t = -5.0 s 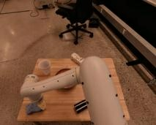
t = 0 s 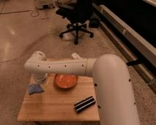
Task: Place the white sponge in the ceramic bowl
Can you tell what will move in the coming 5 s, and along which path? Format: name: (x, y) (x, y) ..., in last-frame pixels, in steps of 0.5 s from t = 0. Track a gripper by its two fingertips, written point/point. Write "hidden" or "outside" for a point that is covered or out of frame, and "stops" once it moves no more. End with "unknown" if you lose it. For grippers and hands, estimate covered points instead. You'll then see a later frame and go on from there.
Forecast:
blue-grey sponge: (36, 89) (38, 88) (40, 86) (43, 85) (45, 83) (47, 82) (50, 80) (52, 79) (54, 78) (57, 76) (59, 75)
robot's right gripper: (45, 90)/(38, 83) (49, 84)/(45, 81) (55, 83)/(48, 77) (55, 84)/(49, 77) (55, 82)/(49, 75) (60, 80)/(54, 73) (61, 80)/(55, 73) (64, 79)/(58, 72) (64, 79)/(59, 72) (66, 79)/(60, 72) (65, 78)/(60, 71)

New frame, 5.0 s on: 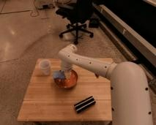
robot's right gripper: (65, 78)/(60, 71) (67, 78)/(61, 71) (66, 78)/(61, 71) (67, 78)/(61, 71) (67, 77)/(64, 73) (67, 78)/(62, 71) stops

